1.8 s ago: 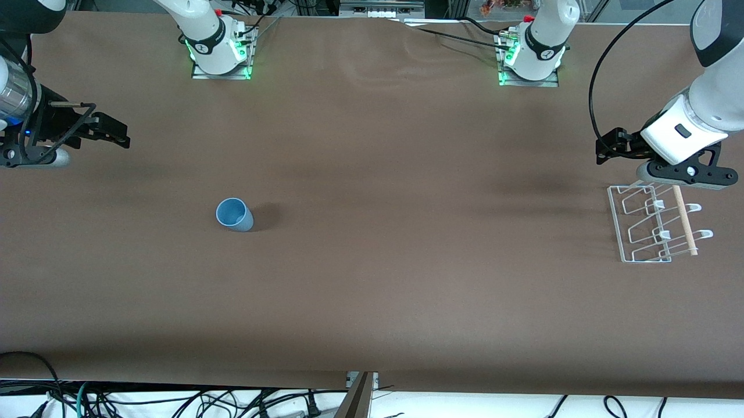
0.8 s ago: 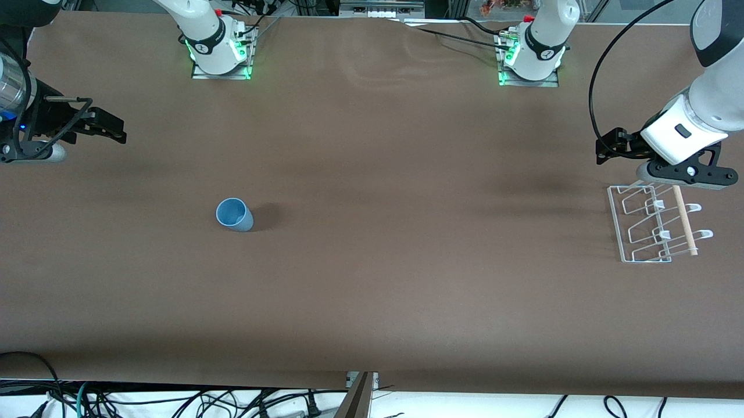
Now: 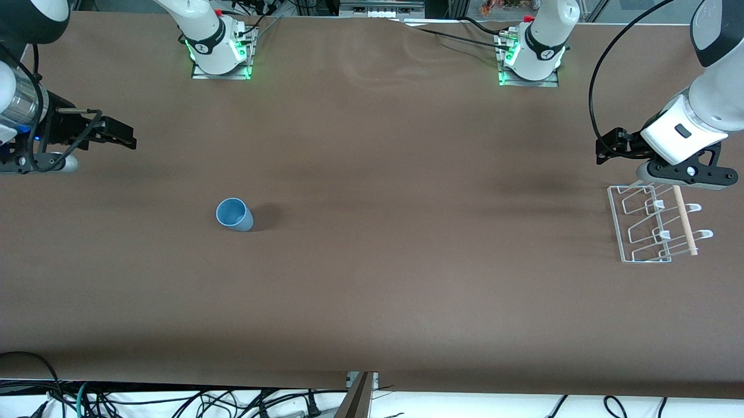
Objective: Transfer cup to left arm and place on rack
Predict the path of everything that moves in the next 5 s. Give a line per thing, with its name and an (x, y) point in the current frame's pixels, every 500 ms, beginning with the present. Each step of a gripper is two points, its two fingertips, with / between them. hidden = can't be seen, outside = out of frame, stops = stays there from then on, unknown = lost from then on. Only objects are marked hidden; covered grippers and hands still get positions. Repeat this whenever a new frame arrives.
blue cup: (235, 215) (235, 215) (235, 215) (235, 215) (236, 215) (238, 217) (243, 222) (305, 224) (399, 182) (429, 170) (452, 162)
robot's left gripper: (600, 160)/(646, 166) (600, 160)/(646, 166) (600, 160)/(646, 166) (600, 160)/(646, 166) (600, 160)/(646, 166) (600, 160)/(646, 166) (600, 160)/(646, 166) (600, 160)/(646, 166) (576, 144)/(617, 153) (554, 144)/(589, 167) (531, 142)/(549, 180)
robot's right gripper: (90, 147)/(133, 146) (142, 217)/(179, 216) (180, 228)/(214, 225) (194, 217)/(226, 214) (204, 221)/(233, 218) (221, 221)/(225, 221) (225, 224)/(227, 224) (290, 220)/(292, 221) (386, 173)/(388, 174) (436, 158)/(437, 159) (446, 150)/(447, 151)

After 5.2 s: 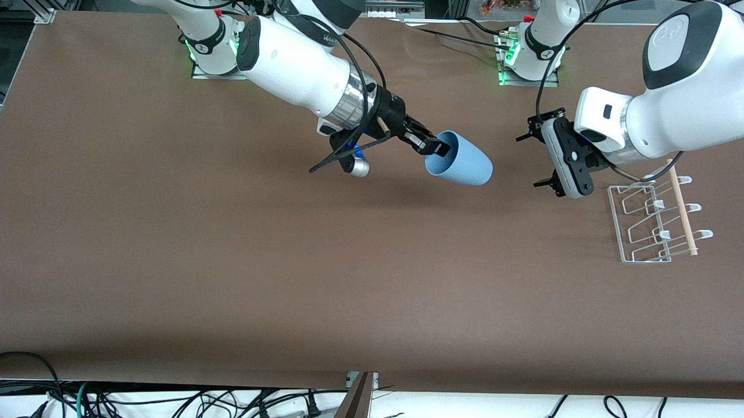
blue cup: (459, 159) (457, 162) (454, 166) (452, 169) (457, 169) (481, 167) (506, 165) hidden hidden hidden (689, 188)
robot's left gripper: (521, 141)/(538, 182) (492, 145)/(503, 190) (465, 149)/(474, 194) (450, 163)/(455, 198) (450, 164)/(455, 198) (453, 163)/(457, 197) (503, 156)/(506, 188) (581, 164)/(587, 195) (644, 164)/(651, 195) (669, 166)/(684, 192) (682, 171)/(699, 196)
robot's right gripper: (445, 150)/(447, 151) (445, 152)/(446, 153) (442, 157)/(444, 159) (441, 160)/(442, 162) (440, 160)/(443, 162) (411, 169)/(426, 190) (322, 182)/(330, 214) (175, 160)/(183, 191) (124, 158)/(142, 184) (131, 157)/(164, 172) (92, 145)/(133, 147)

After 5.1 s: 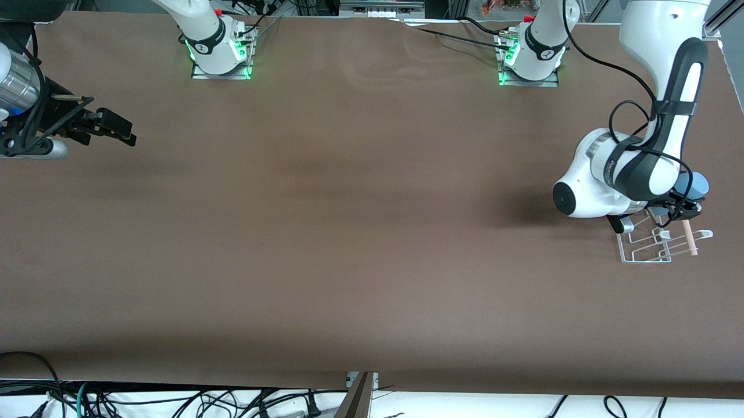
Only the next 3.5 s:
blue cup: (689, 188) (685, 191) (681, 193) (667, 201) (647, 212) (644, 211) stops
robot's left gripper: (686, 174)/(703, 199) (691, 180)/(709, 203) (684, 181)/(701, 203) (679, 179)/(701, 207) (672, 179)/(700, 205) (641, 179)/(682, 193) (605, 194)/(651, 202) (630, 197)/(681, 205)

